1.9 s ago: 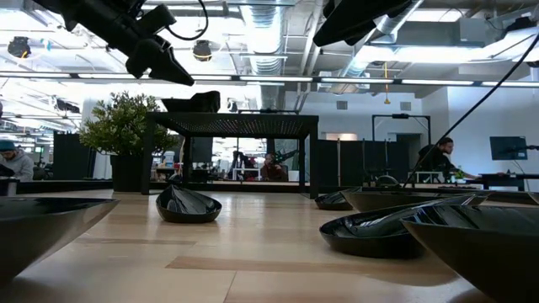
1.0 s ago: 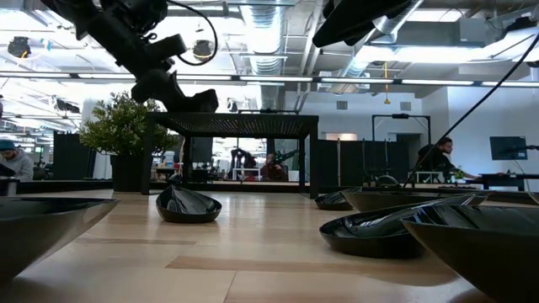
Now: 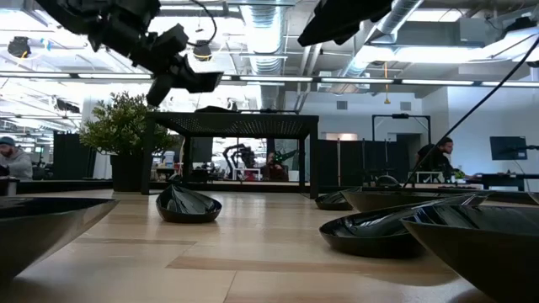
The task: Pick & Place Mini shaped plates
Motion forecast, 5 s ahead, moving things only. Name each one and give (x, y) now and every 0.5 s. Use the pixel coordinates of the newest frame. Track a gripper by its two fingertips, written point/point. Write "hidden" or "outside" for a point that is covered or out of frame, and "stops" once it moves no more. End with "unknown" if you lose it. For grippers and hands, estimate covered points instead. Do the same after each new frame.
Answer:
black square mini bowl: (200, 81) (207, 87) (204, 55) (196, 21) (192, 7) (191, 5) (191, 5) (192, 22) (195, 61) (196, 85) (194, 88)
black square mini bowl: (214, 113) (215, 113) (216, 113) (216, 113) (216, 113) (216, 113) (207, 101) (196, 103) stops
robot's left gripper: (204, 89)/(204, 89) (209, 97)/(209, 97) (210, 49)/(210, 49) (208, 24)/(208, 24) (199, 2)/(199, 2) (199, 4)/(199, 4) (199, 4)/(199, 4) (197, 19)/(197, 19) (203, 82)/(202, 82) (191, 87)/(191, 87) (194, 83)/(192, 85)
robot's right gripper: (304, 35)/(299, 43) (299, 45)/(295, 51) (301, 41)/(297, 48) (245, 47)/(249, 50) (243, 75)/(243, 75) (231, 117)/(231, 117) (212, 115)/(212, 115) (208, 76)/(208, 76) outside outside outside

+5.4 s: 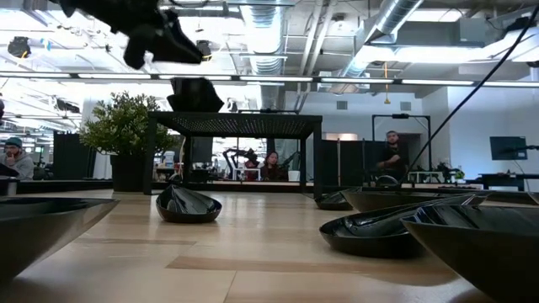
black square mini bowl: hidden hidden hidden hidden hidden hidden hidden (406, 104) (315, 94) (265, 89) (258, 88)
robot's left gripper: (201, 56)/(198, 61) (198, 44)/(193, 45) (176, 3)/outside (170, 1)/outside (169, 3)/outside (169, 4)/outside (169, 3)/outside outside (228, 41)/(206, 36) (239, 47)/(219, 42) (229, 58)/(220, 56)
robot's right gripper: outside outside outside outside outside outside outside (420, 92)/(420, 92) (297, 87)/(297, 87) (281, 85)/(280, 85) (272, 82)/(271, 82)

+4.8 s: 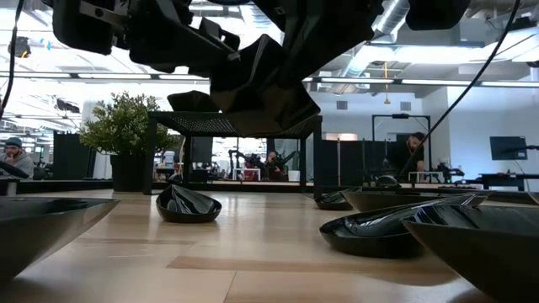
black square mini bowl: (263, 89) (252, 86) (254, 82) (259, 75) (263, 70) (243, 74) (216, 81) (195, 88) (195, 99) stops
robot's left gripper: (233, 60)/(216, 55) (222, 58)/(222, 58) (225, 59)/(224, 59) (227, 56)/(226, 56) (229, 56)/(228, 56) (221, 21)/(221, 21) (193, 70)/(193, 70) (188, 79)/(187, 79) (194, 69)/(191, 72) outside (186, 57)/(171, 54)
robot's right gripper: (281, 85)/(280, 85) (266, 83)/(266, 83) (264, 82)/(255, 80) (272, 9)/(260, 11) outside outside (365, 71)/(367, 74) (364, 79)/(366, 82) (364, 79)/(366, 83) (347, 78)/(351, 82) (348, 80)/(352, 85)

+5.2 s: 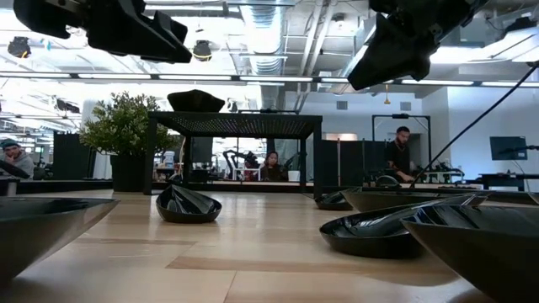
robot's left gripper: (187, 57)/(172, 53) (188, 54)/(174, 50) (189, 54)/(175, 49) (189, 53)/(176, 47) (207, 31)/(197, 25) (213, 32)/(204, 26) stops
robot's right gripper: (348, 81)/(352, 86) (343, 111)/(345, 115) (361, 113)/(363, 121) (360, 105)/(365, 116) (327, 70)/(329, 82) (288, 79)/(290, 88) (382, 153)/(383, 157) (386, 198)/(387, 199) (370, 172)/(372, 175) (391, 189)/(392, 190) (391, 188)/(391, 188)

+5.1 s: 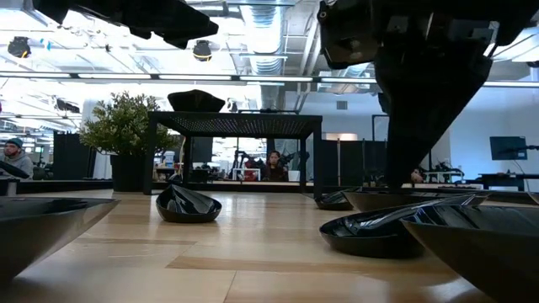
shallow black mini plate: (413, 202) (408, 198) (403, 194) (297, 120) (246, 80) (248, 97) (253, 109) stops
robot's left gripper: (214, 28)/(206, 22) (214, 28)/(205, 23) (214, 28)/(205, 23) (211, 19)/(202, 13) outside outside outside outside outside outside (72, 87)/(54, 50)
robot's right gripper: (388, 187)/(388, 187) (394, 223)/(392, 219) (400, 217)/(400, 216) (292, 104)/(292, 104) (239, 69)/(239, 69) (247, 94)/(247, 94) (247, 104)/(247, 104) (253, 112)/(253, 110) (247, 57)/(247, 55) (311, 10)/(309, 13) (314, 52)/(312, 57)

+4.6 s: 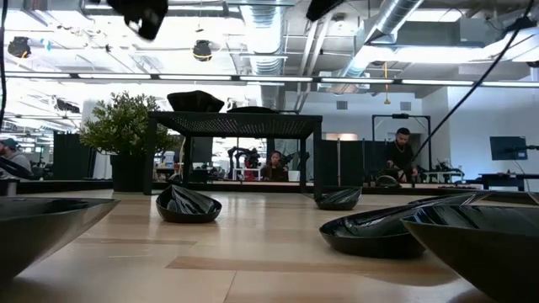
robot's left gripper: outside (38, 121)/(23, 84) outside (45, 179)/outside outside outside outside outside outside (121, 150)/(121, 150) (117, 147)/(117, 147)
robot's right gripper: (306, 18)/(305, 22) (310, 53)/(308, 57) (310, 58)/(309, 62) (311, 61)/(309, 63) (304, 69)/(302, 70) (310, 66)/(308, 69) (311, 65)/(309, 68) (309, 66)/(307, 69) (271, 64)/(273, 67) (193, 57)/(190, 59) (118, 96)/(120, 92)

